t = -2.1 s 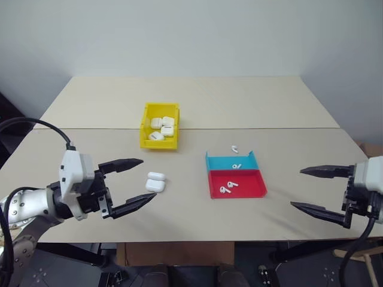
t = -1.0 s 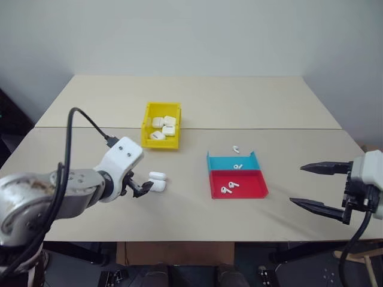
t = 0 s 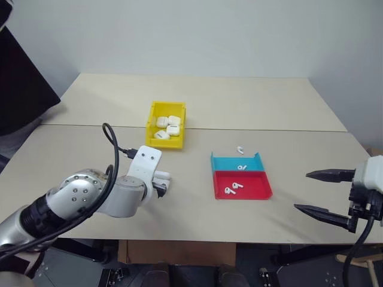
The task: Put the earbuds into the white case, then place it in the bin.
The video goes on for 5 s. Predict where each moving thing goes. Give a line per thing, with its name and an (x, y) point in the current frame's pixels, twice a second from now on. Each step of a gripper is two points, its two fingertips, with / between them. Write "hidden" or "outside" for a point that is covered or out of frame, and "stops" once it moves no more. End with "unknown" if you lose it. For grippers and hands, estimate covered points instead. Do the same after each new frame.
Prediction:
white earbud charging case: (161, 181) (162, 182) (163, 182) (163, 182) (162, 182) (160, 175) (170, 147) (179, 149) (176, 173) (169, 182) (162, 192)
left gripper: (145, 183)/(166, 188) (150, 185)/(171, 188) (152, 185)/(172, 186) (153, 185)/(172, 187) (152, 184)/(170, 187) (151, 177)/(168, 181) (161, 145)/(180, 156) (172, 144)/(191, 161) (170, 166)/(189, 186) (164, 174)/(184, 197) (156, 181)/(176, 207)
right gripper: (305, 176)/(294, 205) (310, 179)/(297, 209) (312, 181)/(298, 211) (313, 183)/(298, 212) (312, 184)/(297, 213) (311, 182)/(296, 210) (302, 168)/(289, 199) (280, 162)/(272, 194) (246, 168)/(245, 199) (232, 173)/(231, 194) (226, 179)/(226, 193)

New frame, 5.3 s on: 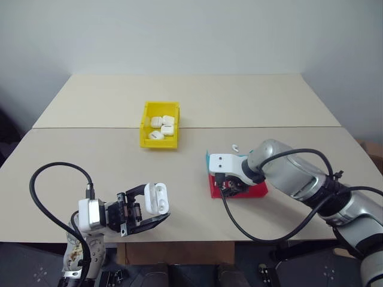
white earbud charging case: (157, 199) (157, 198) (157, 198) (159, 198) (163, 184) (177, 164) (183, 162) (188, 161) (189, 161) (188, 162) (182, 169)
white earbud: hidden hidden hidden hidden (226, 157) (243, 119) (215, 132) (196, 142) (193, 145) (193, 148) (187, 159)
left gripper: (152, 186)/(171, 213) (152, 186)/(172, 212) (153, 185)/(172, 211) (154, 186)/(174, 212) (158, 174)/(178, 200) (171, 155)/(192, 183) (177, 154)/(198, 182) (182, 153)/(202, 182) (183, 153)/(203, 182) (182, 154)/(202, 182) (177, 159)/(195, 188)
right gripper: (222, 182)/(223, 193) (223, 185)/(223, 193) (223, 187)/(223, 193) (223, 188)/(223, 193) (226, 158)/(222, 164) (241, 113)/(236, 125) (212, 125)/(209, 138) (192, 135)/(191, 149) (189, 138)/(188, 153) (194, 136)/(193, 151) (212, 124)/(211, 140)

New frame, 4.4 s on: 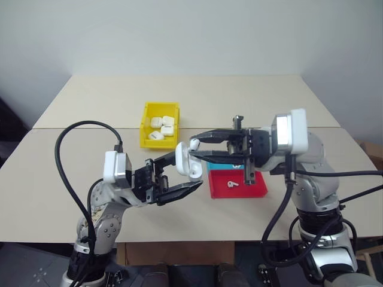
white earbud charging case: (189, 160) (183, 168) (178, 175) (158, 189) (156, 194) (158, 195) (159, 196) (161, 197) stops
white earbud: (194, 146) (188, 156) (182, 167) (162, 182) (160, 187) (162, 187) (163, 189) (164, 190) stops
left gripper: (183, 152)/(203, 181) (178, 158)/(196, 187) (173, 164)/(189, 193) (154, 177)/(169, 206) (152, 182)/(168, 211) (154, 182)/(170, 211) (155, 184)/(171, 212) (156, 185)/(172, 213) stops
right gripper: (190, 139)/(189, 153) (209, 127)/(207, 142) (227, 115)/(225, 131) (234, 133)/(234, 145) (229, 149)/(232, 160) (229, 154)/(232, 164) (228, 158)/(232, 167) (229, 159)/(232, 167) stops

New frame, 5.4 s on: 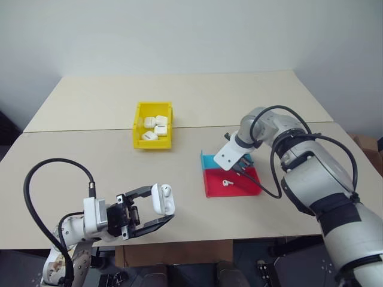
white earbud charging case: (163, 199) (165, 194) (168, 179) (180, 158) (193, 155) (197, 153) (200, 152) (202, 153) stops
white earbud: (166, 191) (168, 186) (172, 171) (184, 152) (197, 147) (202, 145) (205, 144) stops
white earbud: hidden hidden (242, 107) (258, 98) (228, 133) (216, 145) (208, 153) (208, 156) (209, 157) (210, 158) (207, 160)
left gripper: (159, 187)/(175, 215) (161, 181)/(176, 210) (164, 167)/(179, 195) (175, 149)/(190, 178) (188, 145)/(204, 174) (192, 144)/(208, 173) (195, 144)/(211, 173) (197, 145)/(213, 173) stops
right gripper: (229, 162)/(232, 167) (224, 147)/(226, 153) (242, 102)/(239, 112) (260, 92)/(252, 103) (229, 127)/(223, 138) (217, 139)/(211, 149) (209, 146)/(203, 157) (210, 148)/(204, 161) (211, 149)/(205, 161) (211, 150)/(206, 162) (214, 155)/(210, 170)

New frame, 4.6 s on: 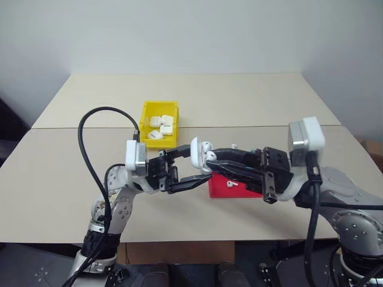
white earbud charging case: (202, 155) (202, 154) (208, 143) (211, 145) (215, 147) (216, 149) (213, 144) (172, 95) hidden (156, 126) (156, 127)
white earbud: (206, 147) (206, 146) (212, 136) (215, 139) (218, 141) hidden hidden hidden hidden hidden hidden
white earbud: (210, 158) (206, 161) (214, 149) (217, 151) (220, 152) hidden hidden hidden hidden hidden hidden
left gripper: (197, 147)/(213, 175) (197, 146)/(213, 175) (203, 136)/(218, 162) (206, 137)/(221, 162) (208, 138)/(224, 163) (210, 138)/(224, 162) (207, 135)/(219, 159) (164, 97)/(182, 103) (151, 111)/(172, 112) (156, 118)/(178, 126) (145, 149)/(161, 169)
right gripper: (211, 151)/(206, 163) (214, 155)/(211, 172) (241, 93)/(240, 96) (221, 110)/(220, 114) (201, 128)/(199, 132) (201, 137)/(199, 141) (217, 116)/(215, 120) (251, 117)/(250, 120) (258, 129)/(256, 131) (262, 146)/(261, 149) (285, 181)/(284, 183)

